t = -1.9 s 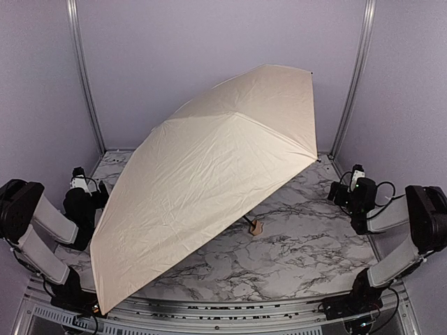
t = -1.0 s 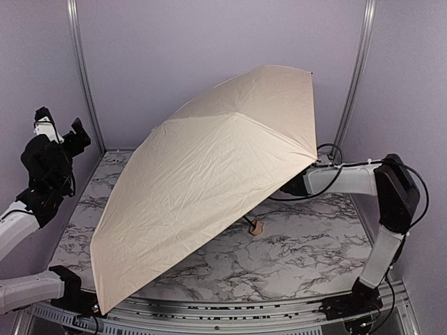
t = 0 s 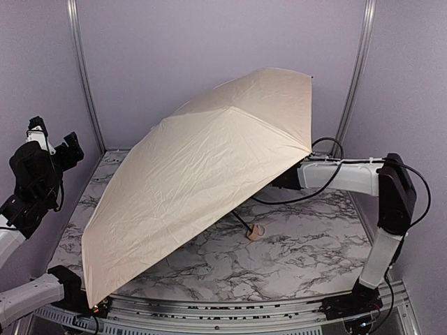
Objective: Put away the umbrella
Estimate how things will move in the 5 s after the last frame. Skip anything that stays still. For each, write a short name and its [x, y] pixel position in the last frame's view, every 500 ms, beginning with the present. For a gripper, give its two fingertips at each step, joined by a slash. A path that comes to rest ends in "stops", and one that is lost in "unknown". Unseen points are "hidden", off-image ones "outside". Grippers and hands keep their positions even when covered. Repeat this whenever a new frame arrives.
beige umbrella: [200, 176] [198, 134] [216, 85] [239, 61] [226, 68] [223, 100] [225, 151] [220, 161] [214, 165] [218, 166] [223, 155]
robot's left gripper: [49, 147]/[75, 134] [45, 148]/[71, 135] [26, 160]/[51, 140] [123, 168]/[144, 168] [222, 154]/[244, 168] [233, 161]/[234, 161] [231, 200]/[231, 201] [229, 204]/[229, 205] [231, 208]/[231, 208] [227, 193]/[234, 202] [223, 186]/[237, 195]
robot's right gripper: [209, 196]/[216, 180] [205, 188]/[205, 187] [225, 120]/[226, 120] [233, 113]/[235, 113] [216, 127]/[217, 127] [219, 128]/[221, 128] [208, 141]/[224, 128] [215, 153]/[223, 134] [208, 123]/[211, 117] [211, 120]/[213, 120] [220, 127]/[223, 127]

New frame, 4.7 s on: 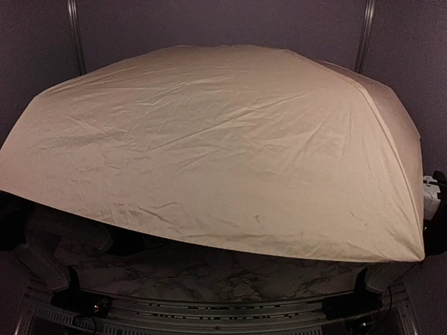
beige umbrella: [220, 155] [225, 155] [227, 121] [225, 85] [217, 73] [218, 74] [217, 76] [218, 83] [226, 84] [239, 89] [238, 95]
robot's left gripper: [222, 188]/[234, 197] [228, 187]/[242, 196] [237, 196]/[238, 196] [236, 202]/[237, 202] [237, 189]/[237, 190] [239, 194]/[239, 194] [241, 194]/[241, 194] [234, 185]/[239, 192] [229, 189]/[230, 189] [234, 203]/[234, 203] [237, 205]/[238, 206]
robot's right gripper: [217, 122]/[219, 121] [219, 128]/[222, 127] [215, 120]/[228, 118] [229, 135]/[247, 122] [234, 150]/[239, 129] [226, 146]/[221, 125] [218, 132]/[216, 128] [212, 127]/[212, 127] [217, 128]/[218, 128] [229, 105]/[236, 107] [241, 87]/[246, 92]

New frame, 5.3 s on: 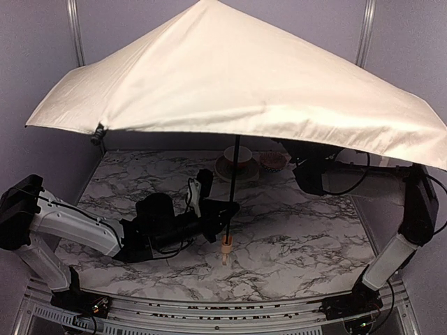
beige umbrella: [236, 98] [236, 99] [236, 96] [236, 92] [236, 91] [231, 96] [222, 92] [220, 77] [222, 87] [228, 93] [216, 101]
robot's left gripper: [237, 206]/[238, 207] [238, 206]/[238, 206] [238, 206]/[238, 206] [237, 205]/[238, 206] [237, 206]/[238, 206] [238, 206]/[238, 206] [240, 217]/[241, 218] [234, 200]/[234, 201] [235, 202]/[234, 203] [242, 208]/[242, 209] [221, 206]/[222, 210]
robot's right gripper: [248, 81]/[249, 85] [243, 81]/[246, 84] [242, 81]/[243, 82] [241, 81]/[242, 81] [240, 81]/[241, 83] [240, 81]/[241, 82] [239, 90]/[241, 83] [225, 115]/[226, 104] [218, 124]/[217, 108] [219, 122]/[218, 108] [192, 127]/[192, 127]

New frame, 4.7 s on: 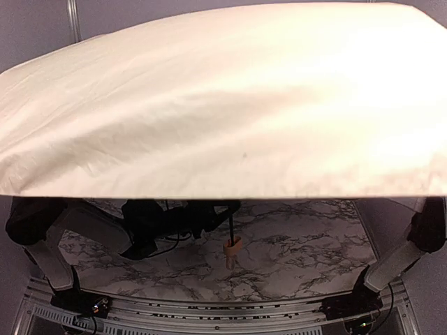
beige umbrella: [230, 112] [203, 92] [187, 87] [187, 97] [194, 96] [202, 92] [210, 95] [212, 99] [210, 100] stops
robot's left gripper: [240, 205]/[240, 205] [206, 199]/[212, 204] [197, 195]/[211, 199] [200, 188]/[213, 191] [203, 192]/[212, 193] [214, 195]/[214, 195] [219, 204]/[220, 204] [223, 207]/[224, 208] stops
robot's right gripper: [212, 119]/[212, 118] [187, 126]/[188, 126] [174, 116]/[176, 116] [178, 130]/[180, 130] [185, 129]/[187, 129] [188, 127]/[190, 127] [213, 100]/[220, 103] [211, 90]/[211, 95] [207, 87]/[207, 91] stops

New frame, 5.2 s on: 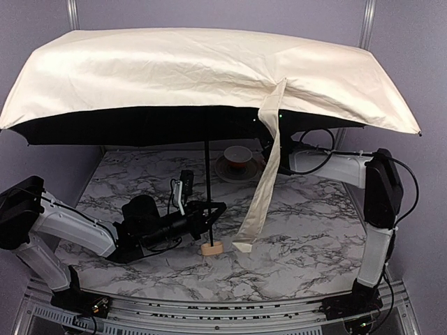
beige umbrella: [208, 99] [207, 111] [201, 129] [200, 109] [209, 101] [214, 135] [217, 153] [224, 148] [230, 138] [229, 132] [227, 129]
robot's left gripper: [225, 206]/[225, 207] [224, 208]/[224, 208] [215, 206]/[216, 206] [217, 206]/[217, 207] [217, 204]/[217, 204] [208, 194]/[219, 200] [210, 190]/[225, 196] [219, 191]/[220, 191] [226, 198]/[226, 198] stops
robot's right gripper: [205, 87]/[205, 88] [207, 89]/[207, 90] [202, 87]/[204, 87] [206, 98]/[210, 97] [204, 105]/[206, 104] [202, 116]/[204, 116] [210, 122]/[212, 121] [210, 120]/[213, 120] [234, 106]/[247, 105] [227, 103]/[229, 99] [217, 97]/[218, 94]

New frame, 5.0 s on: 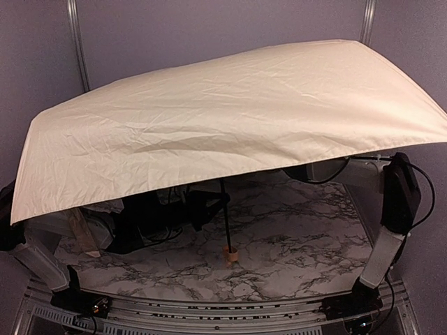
beige umbrella: [226, 129] [231, 132] [236, 130] [237, 138] [237, 146] [239, 157] [240, 156] [242, 152] [243, 154] [242, 146] [242, 129]
robot's left gripper: [228, 198]/[229, 198] [227, 199]/[228, 199] [240, 198]/[241, 199] [242, 202]/[242, 203] [240, 200]/[241, 201] [240, 202]/[240, 203] [240, 204]/[240, 204] [237, 203]/[238, 203] [239, 204]/[240, 205] stops
robot's right gripper: [217, 98]/[219, 94] [220, 102]/[222, 99] [247, 95]/[244, 95] [252, 90]/[247, 91] [242, 91]/[238, 94] [242, 95]/[236, 100] [249, 95]/[241, 98] [246, 107]/[239, 114] [244, 106]/[239, 111] [248, 101]/[244, 104] [248, 102]/[247, 103]

